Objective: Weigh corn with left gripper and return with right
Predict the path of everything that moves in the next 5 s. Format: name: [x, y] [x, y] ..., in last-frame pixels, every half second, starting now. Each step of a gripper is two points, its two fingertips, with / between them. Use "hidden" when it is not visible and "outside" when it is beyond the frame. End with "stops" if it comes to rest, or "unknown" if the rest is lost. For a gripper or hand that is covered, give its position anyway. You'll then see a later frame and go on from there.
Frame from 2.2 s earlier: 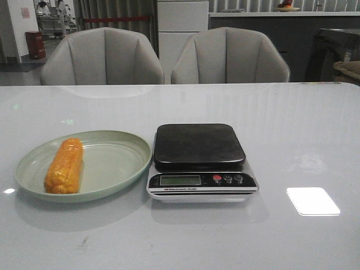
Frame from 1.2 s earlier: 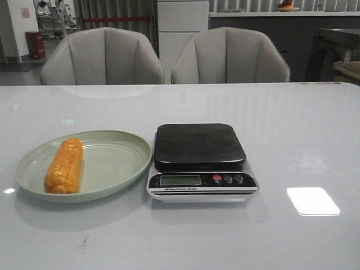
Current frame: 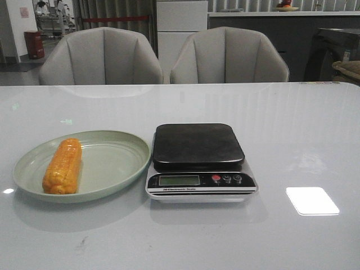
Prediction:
orange corn cob: [65, 166] [65, 166] [65, 166] [66, 166] [71, 168] [135, 110] [177, 124] [195, 134] stops
robot's left gripper: outside outside [15, 99]/[51, 101] [59, 146]/[90, 148] [68, 182]/[93, 184] [139, 120]/[157, 115] [188, 130]/[206, 125] [194, 144]/[221, 138] [194, 117]/[223, 111] [109, 68]/[138, 62] outside

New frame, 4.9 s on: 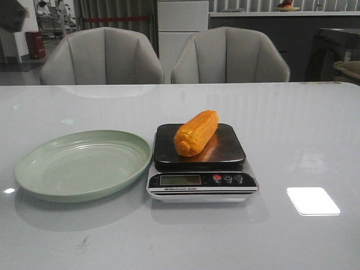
orange corn cob: [196, 133] [196, 133] [196, 133] [196, 133] [196, 133] [196, 133] [196, 133] [196, 133] [197, 134] [197, 135] [177, 126]
robot's left gripper: outside/[18, 27] outside outside outside stops
robot's right gripper: outside outside outside outside outside outside outside [255, 61]/[301, 66] [196, 98]/[238, 102] [181, 134]/[219, 139] [143, 118]/[172, 124]

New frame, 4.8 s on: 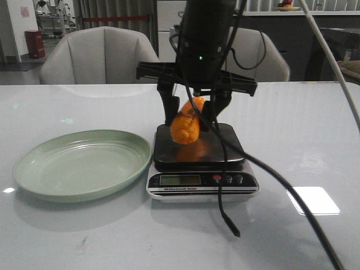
orange corn cob: [188, 121] [156, 137] [125, 152] [111, 163] [114, 163] stops
robot's right gripper: [172, 129]/[200, 134] [75, 151]/[109, 154] [62, 169]/[105, 172] [118, 122]/[160, 123] [200, 11]/[244, 12] outside outside outside outside stops

